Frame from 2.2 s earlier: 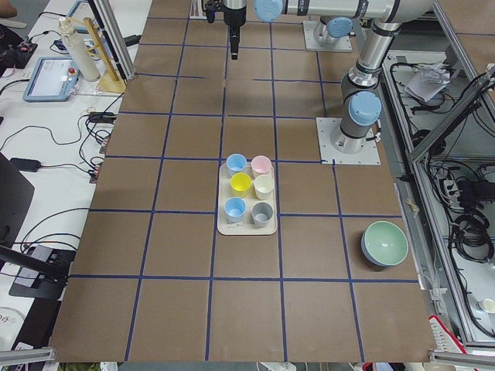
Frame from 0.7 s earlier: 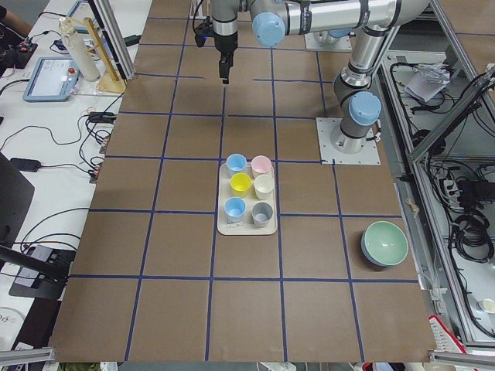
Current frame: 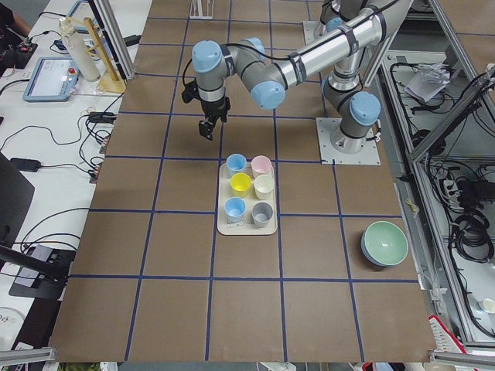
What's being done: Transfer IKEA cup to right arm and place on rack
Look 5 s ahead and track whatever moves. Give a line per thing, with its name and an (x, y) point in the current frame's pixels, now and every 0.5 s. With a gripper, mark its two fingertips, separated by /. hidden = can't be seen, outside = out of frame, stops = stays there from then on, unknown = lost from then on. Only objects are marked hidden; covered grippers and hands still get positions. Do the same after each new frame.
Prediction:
light blue cup: (236, 165) (236, 165) (236, 165) (236, 165) (236, 165) (234, 153) (231, 110) (229, 58) (233, 14) hidden hidden
robot's left gripper: (211, 139)/(224, 122) (220, 167)/(235, 151) (223, 176)/(238, 161) (224, 178)/(237, 164) (230, 173)/(232, 171) (228, 162)/(228, 162) (229, 126)/(229, 126) (226, 71)/(226, 70) (231, 14)/(231, 13) outside outside

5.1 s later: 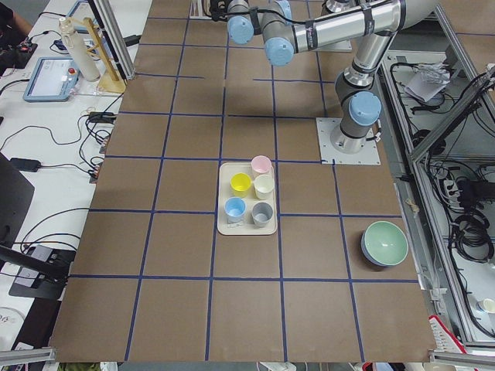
robot's left gripper: outside outside outside outside outside outside (239, 5)/outside (235, 37)/(236, 14) (231, 60)/(232, 43) (229, 66)/(230, 52) (228, 59)/(229, 44)

